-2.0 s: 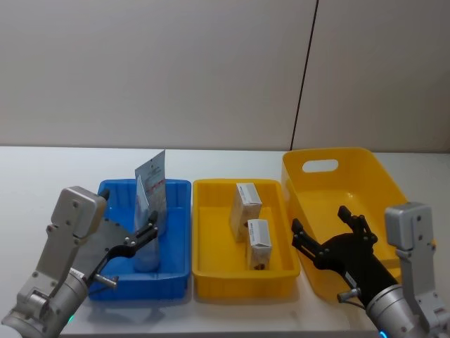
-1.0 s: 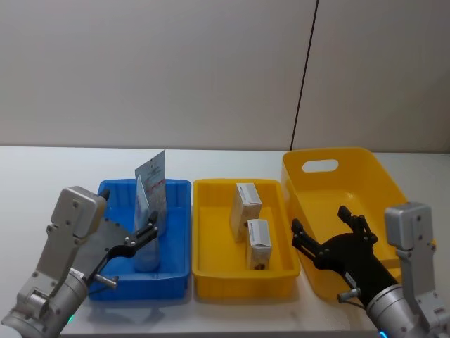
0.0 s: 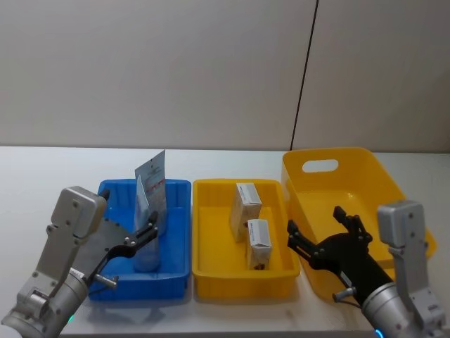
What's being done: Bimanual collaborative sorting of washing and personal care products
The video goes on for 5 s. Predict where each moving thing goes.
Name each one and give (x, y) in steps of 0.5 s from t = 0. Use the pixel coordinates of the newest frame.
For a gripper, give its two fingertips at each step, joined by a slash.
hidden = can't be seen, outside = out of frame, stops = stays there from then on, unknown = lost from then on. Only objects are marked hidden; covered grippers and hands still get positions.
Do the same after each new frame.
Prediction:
small beige carton: (258, 244) (258, 244) (258, 244) (258, 244) (258, 244) (256, 244) (253, 243) (253, 226) (253, 209) (273, 195) (324, 185)
robot's right gripper: (290, 222)/(335, 207) (264, 218)/(308, 201) (252, 211)/(297, 194) (249, 220)/(293, 204) (239, 237)/(280, 222) (230, 243)/(269, 229) (232, 242)/(259, 232) (237, 240)/(253, 234) (235, 216)/(251, 211) (255, 169)/(272, 164) (308, 147)/(326, 143)

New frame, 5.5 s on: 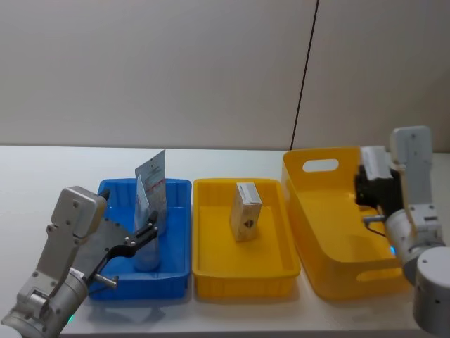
small beige carton: (375, 175) (416, 201) (407, 237) (409, 236) stops
yellow basket with handles: (356, 220) (362, 215) (373, 220) stops
robot's left gripper: (109, 192)/(154, 214) (109, 192)/(154, 214) (109, 192)/(154, 214) (109, 192)/(154, 214) (109, 192)/(154, 214) (114, 199)/(157, 220) (124, 204)/(164, 223) (124, 196)/(163, 215) (129, 195)/(158, 209) (138, 200)/(148, 205) (139, 201)/(146, 204)
robot's right gripper: (366, 167)/(384, 164) (411, 193)/(430, 191) (416, 202)/outside (416, 206)/outside stops

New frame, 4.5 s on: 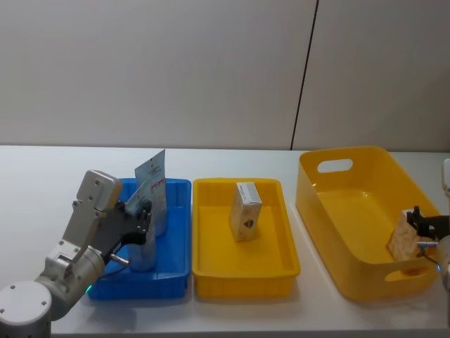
light blue tube: (141, 227) (140, 226) (131, 213) (115, 181) (100, 126) (111, 83) (140, 80) (168, 86) (193, 91) (219, 97) (229, 102)
robot's left gripper: (138, 200)/(148, 205) (139, 201)/(146, 204) (134, 188)/(141, 191) (116, 152)/(123, 155) (99, 94)/(107, 98) (111, 46)/(119, 51) (142, 43)/(150, 48) (169, 62)/(176, 67) (202, 62)/(209, 67) (228, 66)/(234, 71) (232, 73)/(238, 78)
robot's right gripper: (417, 207)/outside (417, 207)/outside (417, 207)/outside (417, 207)/outside (417, 207)/outside (411, 205)/outside (392, 179)/(442, 175) (383, 169)/(433, 164) (351, 194)/(398, 182) (318, 210)/(362, 192) (294, 207)/(338, 184)

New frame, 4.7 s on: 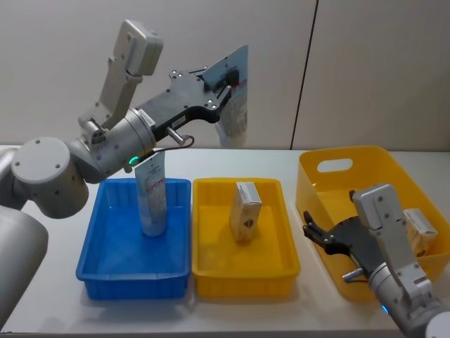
light blue tube: (229, 99) (229, 104) (228, 110) (228, 116) (231, 124) (235, 135) (237, 143) (236, 146) (237, 146) (239, 145) (242, 145)
robot's left gripper: (231, 69)/(237, 74) (232, 77)/(238, 82) (230, 83)/(235, 88) (229, 86)/(234, 91) (230, 94)/(236, 99) (237, 107)/(242, 111) (238, 113)/(244, 118) (234, 116)/(239, 120) (231, 116)/(237, 121) (231, 117)/(236, 121) (228, 114)/(240, 122)
robot's right gripper: (307, 212)/(351, 192) (284, 204)/(328, 179) (260, 196)/(304, 171) (244, 193)/(287, 171) (230, 188)/(273, 166) (226, 181)/(268, 159) (221, 177)/(263, 155) (220, 172)/(261, 150) (225, 166)/(254, 150) (229, 163)/(252, 150) (231, 162)/(250, 152)

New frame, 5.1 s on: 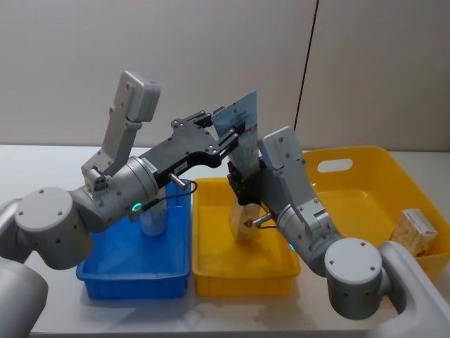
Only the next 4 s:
light blue tube: (243, 145) (258, 141) (306, 129) (352, 115) (364, 118) (368, 124) (373, 131) (369, 192) (370, 217)
robot's left gripper: (227, 112)/(242, 123) (219, 106)/(252, 130) stops
robot's right gripper: (231, 162)/(250, 152) (245, 156)/(259, 149) (295, 140)/(308, 136) (346, 126)/(358, 122) (365, 128)/(375, 124) (374, 141)/(383, 136) (375, 147)/(386, 142) (366, 153)/(396, 139) (362, 156)/(400, 137)

